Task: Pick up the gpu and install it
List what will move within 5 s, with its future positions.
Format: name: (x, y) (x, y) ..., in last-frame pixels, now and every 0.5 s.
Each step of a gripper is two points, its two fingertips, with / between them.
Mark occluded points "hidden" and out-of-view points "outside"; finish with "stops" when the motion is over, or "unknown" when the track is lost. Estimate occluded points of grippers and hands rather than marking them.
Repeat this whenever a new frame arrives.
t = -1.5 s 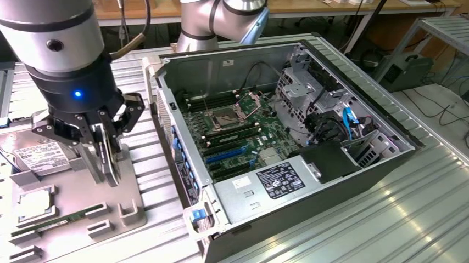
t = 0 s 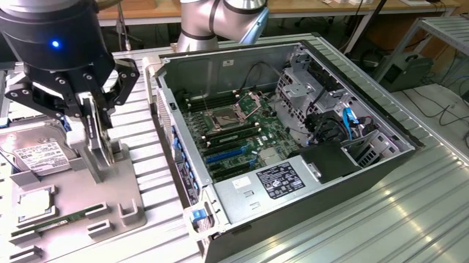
graphics card: (97, 131) (95, 126) (101, 121) (114, 118) (141, 111) (163, 107) (181, 103) (196, 102) (208, 99) (219, 96) (231, 94)
gripper: (107, 124)/(92, 127) (104, 118)/(89, 121) (110, 115)/(96, 118) (124, 112)/(109, 115) (142, 109)/(128, 112) (166, 104)/(154, 107) (185, 101)/(173, 103) (198, 99)/(186, 101) (210, 96)/(199, 99) (223, 93)/(213, 95) (229, 88)/(219, 90)

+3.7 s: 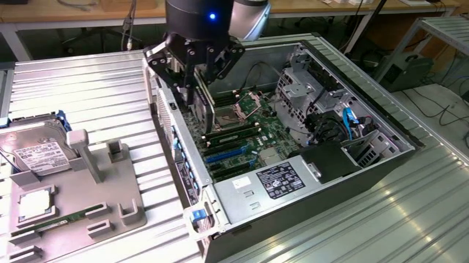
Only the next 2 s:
graphics card: (202, 101) (213, 98) (224, 95) (235, 92) (246, 90)
gripper: (203, 98)/(192, 100) (216, 95)/(206, 97) (226, 91)/(215, 93) (233, 87)/(224, 89) (243, 83)/(234, 85)

